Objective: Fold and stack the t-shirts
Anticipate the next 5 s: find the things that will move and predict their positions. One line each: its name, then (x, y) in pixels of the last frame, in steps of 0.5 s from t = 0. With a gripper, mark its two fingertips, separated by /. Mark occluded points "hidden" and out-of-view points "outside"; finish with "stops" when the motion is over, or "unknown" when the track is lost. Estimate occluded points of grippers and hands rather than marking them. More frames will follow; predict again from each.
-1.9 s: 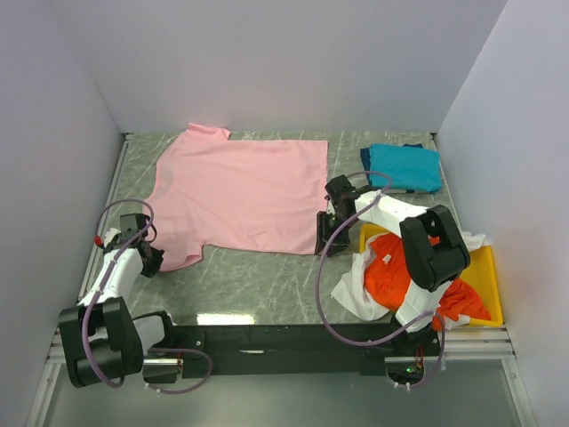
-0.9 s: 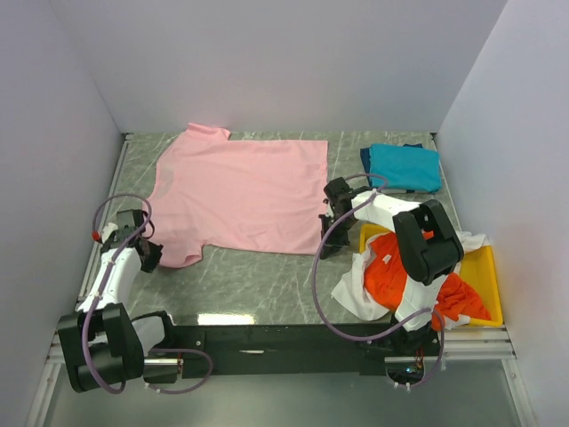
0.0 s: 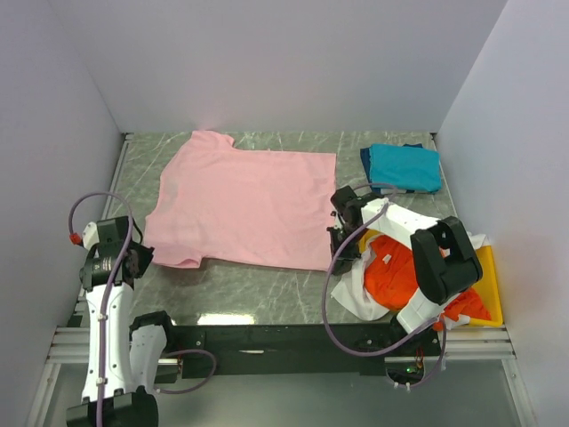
pink t-shirt: (241, 206) (242, 203) (242, 198) (242, 192) (242, 190) (242, 190) (242, 190) (242, 190) (241, 191) (240, 198) (242, 208)
robot's left gripper: (147, 259)/(147, 259) (155, 229)/(155, 229) (166, 197)/(166, 197) (170, 180)/(170, 180) (174, 170)/(174, 170) (169, 176)/(185, 165) (167, 186)/(188, 170) (171, 207)/(191, 190) (171, 221)/(190, 204) (163, 234)/(182, 215) (158, 244)/(178, 223)
robot's right gripper: (332, 273)/(332, 273) (331, 253)/(331, 253) (334, 238)/(334, 238) (332, 224)/(332, 224) (334, 219)/(334, 219) (327, 213)/(339, 217) (323, 202)/(340, 207) (305, 216)/(321, 222) (307, 232)/(323, 237) (310, 242)/(325, 248) (312, 257)/(329, 261)

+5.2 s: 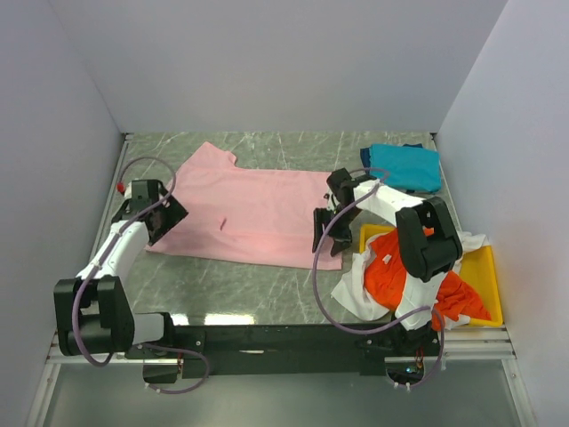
pink t-shirt: (243, 212) (242, 214) (242, 217) (240, 236) (239, 242) stops
robot's left gripper: (161, 235)/(183, 216) (192, 221)/(213, 206) (193, 232)/(211, 213) (186, 257)/(203, 234) (180, 269)/(198, 245) (170, 234)/(190, 210) (170, 229)/(190, 206) (170, 230)/(191, 208) (169, 226)/(191, 205) (165, 182)/(182, 172) (177, 180)/(189, 175)
robot's right gripper: (313, 251)/(331, 254) (305, 235)/(322, 238) (304, 245)/(320, 249) (304, 260)/(320, 263) (303, 271)/(321, 273) (309, 209)/(326, 211) (324, 197)/(337, 199) (328, 195)/(337, 197) (329, 196)/(329, 196) stops

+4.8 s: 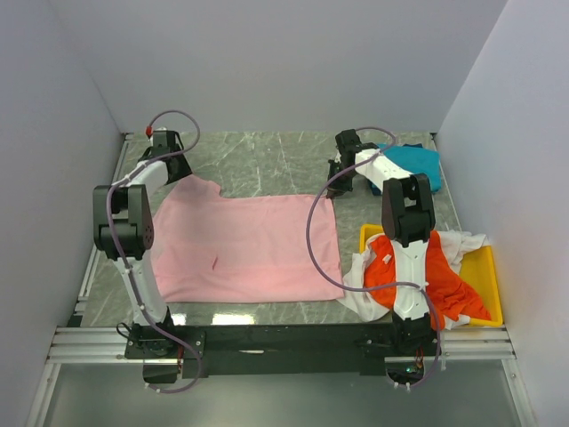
robot's left gripper: (174, 178)/(186, 173) (180, 176)/(190, 171) (184, 174)/(191, 171) (185, 170)/(185, 170) (186, 171)/(186, 171) (185, 169)/(185, 169) (184, 164)/(184, 164) (186, 176)/(190, 175) stops

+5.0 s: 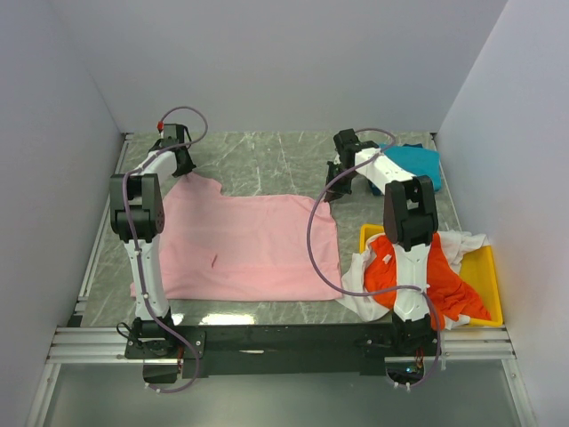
pink t-shirt: (237, 244) (236, 238) (235, 224) (235, 225) (235, 232) (235, 239) stops
robot's left gripper: (186, 173)/(186, 173) (186, 163)/(186, 163) (187, 144)/(187, 144) (179, 163)/(179, 163) (167, 193)/(167, 193) (156, 205)/(156, 205) (151, 212)/(151, 212) (141, 228)/(154, 217) (155, 220)/(170, 207) (172, 224)/(186, 212) (179, 236)/(191, 224)
robot's right gripper: (326, 201)/(326, 201) (325, 186)/(325, 186) (324, 177)/(324, 177) (326, 186)/(326, 186) (327, 203)/(327, 203) (329, 216)/(329, 216) (328, 231)/(328, 231) (325, 245)/(336, 246) (314, 224)/(326, 225) (315, 238)/(326, 240) (314, 237)/(325, 238)

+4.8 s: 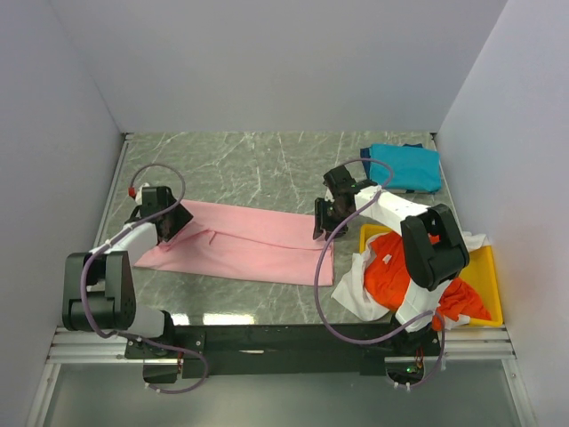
robot's left gripper: (177, 229)/(190, 217) (180, 237)/(192, 225) (181, 220)/(193, 207) (192, 226)/(203, 214) (195, 234)/(207, 221) (199, 233)/(211, 221) (196, 225)/(209, 213) (199, 225)/(211, 213) (206, 232)/(218, 221) (210, 236)/(222, 225) (212, 236)/(224, 225)
robot's right gripper: (314, 237)/(325, 239) (314, 238)/(325, 239) (314, 238)/(324, 239) (314, 238)/(324, 239) (314, 241)/(324, 242) (314, 243)/(324, 244) (318, 250)/(326, 250) (319, 252)/(326, 252) (318, 253)/(325, 253) (318, 254)/(324, 254) (318, 258)/(324, 258)

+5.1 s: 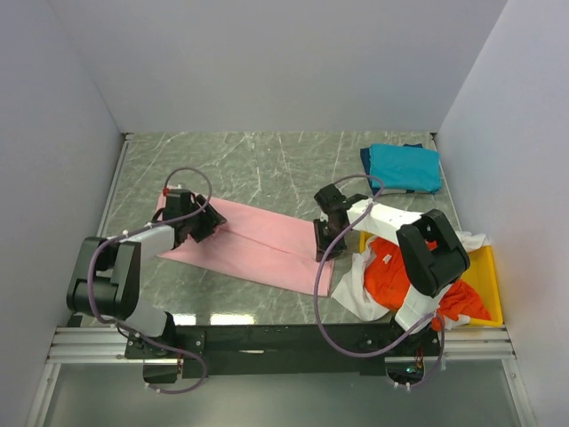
pink t-shirt: (238, 243) (252, 231) (258, 227) (264, 224) (269, 222) stops
robot's left gripper: (213, 231)/(225, 220) (224, 209)/(236, 200) (240, 199)/(252, 194) (257, 192)/(269, 189) (267, 190)/(278, 188) (270, 189)/(281, 188) (277, 189)/(288, 188) (274, 164)/(287, 162) (249, 215)/(265, 214) (236, 261)/(254, 258) (230, 291)/(247, 286)
robot's right gripper: (317, 260)/(324, 260) (309, 272)/(315, 271) (300, 281)/(306, 280) (283, 285)/(289, 283) (272, 289)/(280, 286) (261, 292)/(272, 288) (256, 273)/(271, 266) (304, 288)/(319, 285) (300, 287)/(316, 284) (306, 294)/(313, 293) (307, 297)/(310, 296)

